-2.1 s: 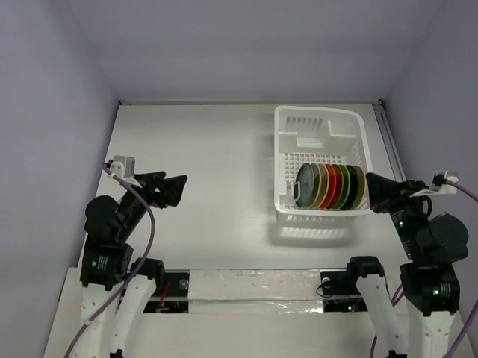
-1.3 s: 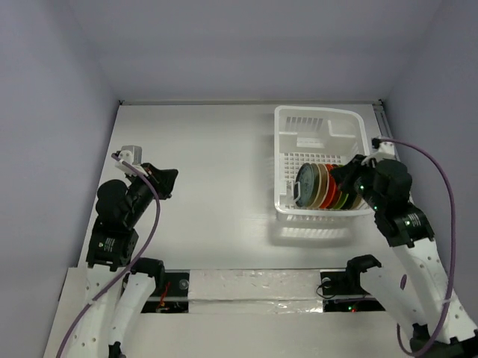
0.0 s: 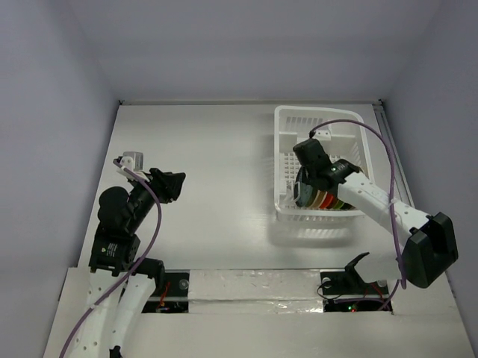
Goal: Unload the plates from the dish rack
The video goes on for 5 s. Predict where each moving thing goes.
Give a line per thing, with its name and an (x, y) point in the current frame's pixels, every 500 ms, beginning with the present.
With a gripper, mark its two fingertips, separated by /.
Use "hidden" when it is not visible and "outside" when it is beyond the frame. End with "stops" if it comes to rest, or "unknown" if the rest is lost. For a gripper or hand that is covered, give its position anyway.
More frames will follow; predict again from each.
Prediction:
blue patterned plate: (305, 185) (304, 185) (295, 161) (234, 158) (197, 180) (199, 185) stops
cream plate with small motifs: (314, 186) (314, 186) (312, 186) (312, 186) (312, 186) (312, 186) (312, 186) (312, 186) (312, 186) (312, 183) (300, 168)
robot's right gripper: (310, 174)/(313, 175) (312, 174)/(312, 174) (313, 150)/(313, 150) (224, 146)/(224, 146) (208, 171)/(210, 171) (211, 178)/(223, 176) (288, 163)/(288, 163) (314, 186)/(320, 187) (318, 181)/(321, 181) (326, 177)/(326, 177) (330, 166)/(330, 166)

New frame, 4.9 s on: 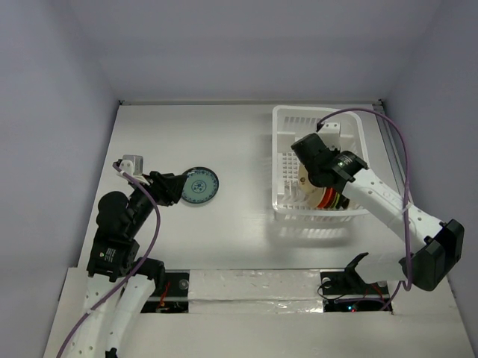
cream plate with small motifs: (308, 173) (267, 147) (222, 154) (199, 175) (195, 184) stops
robot's left gripper: (174, 174)/(185, 175) (174, 174)/(185, 175) (172, 173)/(183, 173) (171, 173)/(183, 173) (168, 172)/(180, 171) (182, 165)/(189, 165) (282, 171)/(287, 172) (319, 169)/(330, 172) (323, 176)/(332, 179) (325, 177)/(329, 178) (321, 172)/(325, 174)
robot's right gripper: (330, 167)/(330, 167) (316, 138)/(316, 138) (222, 159)/(222, 159) (210, 169)/(210, 169) (205, 179)/(215, 179) (249, 143)/(249, 143) (366, 156)/(366, 156) (355, 179)/(355, 179) (372, 182)/(372, 182) (363, 180)/(363, 181) (355, 180)/(355, 180)

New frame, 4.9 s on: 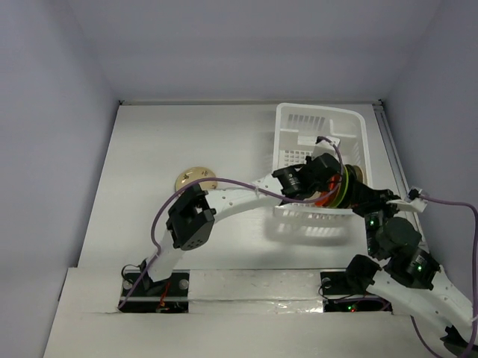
cream plate with dark patch: (314, 183) hidden (195, 166) (195, 178) (195, 183) stops
robot's left gripper: (322, 175)/(326, 176) (314, 156)/(317, 156) (224, 157)/(227, 157) (206, 177)/(208, 177) (208, 173)/(215, 173) (207, 165)/(219, 166) (298, 153)/(301, 154) (330, 173)/(341, 176) (326, 170)/(335, 172) (327, 178)/(332, 180) (327, 178)/(330, 179)
robot's right gripper: (356, 180)/(356, 180) (355, 180)/(355, 180) (353, 179)/(353, 179) (348, 178)/(349, 178) (346, 178)/(347, 178) (346, 178)/(346, 178) (352, 181)/(352, 181) (365, 183)/(366, 183) (366, 183)/(366, 183) (362, 182)/(363, 183) (360, 182)/(360, 182)

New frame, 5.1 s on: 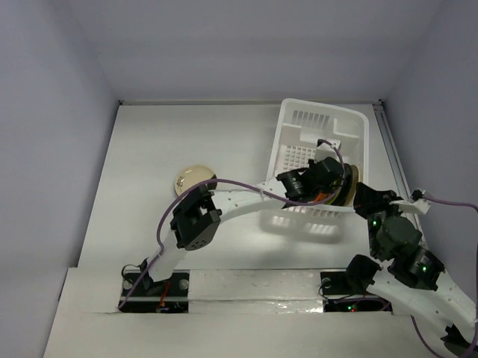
orange plate: (320, 181) hidden hidden (195, 177) (197, 178) (197, 181) stops
robot's left gripper: (327, 177)/(331, 177) (320, 158)/(323, 158) (237, 153)/(241, 154) (205, 177)/(209, 177) (201, 175)/(209, 176) (197, 173)/(217, 175) (195, 172)/(218, 173) (220, 157)/(226, 157) (298, 155)/(303, 156) (335, 174)/(343, 177) (331, 178)/(339, 180)

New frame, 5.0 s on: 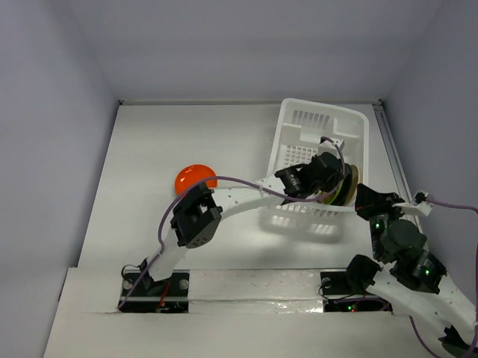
yellow patterned plate: (327, 182) (327, 180) (327, 170) (312, 155) (226, 166) (187, 182) (193, 172) (196, 182) stops
robot's left gripper: (331, 178)/(339, 180) (334, 181)/(337, 182) (333, 177)/(337, 178) (318, 155)/(321, 156) (211, 153)/(214, 153) (198, 183)/(201, 184) (204, 173)/(207, 174) (202, 176)/(211, 178) (198, 176)/(212, 178) (192, 177)/(216, 182) (192, 174)/(220, 178)
robot's right gripper: (360, 183)/(360, 183) (360, 183)/(360, 183) (358, 183)/(358, 183) (358, 183)/(358, 183) (356, 183)/(356, 183) (356, 183)/(356, 183) (355, 182)/(355, 182) (355, 182)/(355, 182) (353, 182)/(353, 182) stops

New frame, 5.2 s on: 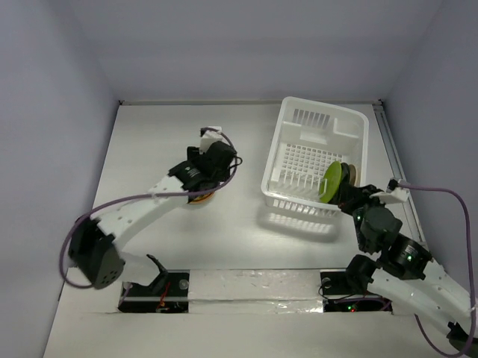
lime green plate: (330, 182) (330, 182) (330, 182) (330, 182) (329, 181) (330, 175) (334, 167) (293, 152) (216, 167) (196, 178) (196, 183)
robot's left gripper: (198, 169)/(219, 169) (184, 171)/(187, 171) (152, 186)/(161, 184) (153, 186)/(163, 184) (153, 186)/(163, 184) (153, 186)/(163, 184) (153, 186)/(163, 184) (149, 186)/(163, 183) stops
robot's right gripper: (343, 182)/(343, 182) (325, 175)/(325, 175) (336, 164)/(343, 165) (336, 166)/(341, 167) (336, 171)/(340, 172) (343, 172)/(343, 172) (348, 158)/(348, 158) (312, 138)/(312, 138) (227, 159)/(227, 159) (206, 171)/(209, 171) (207, 172)/(225, 171)

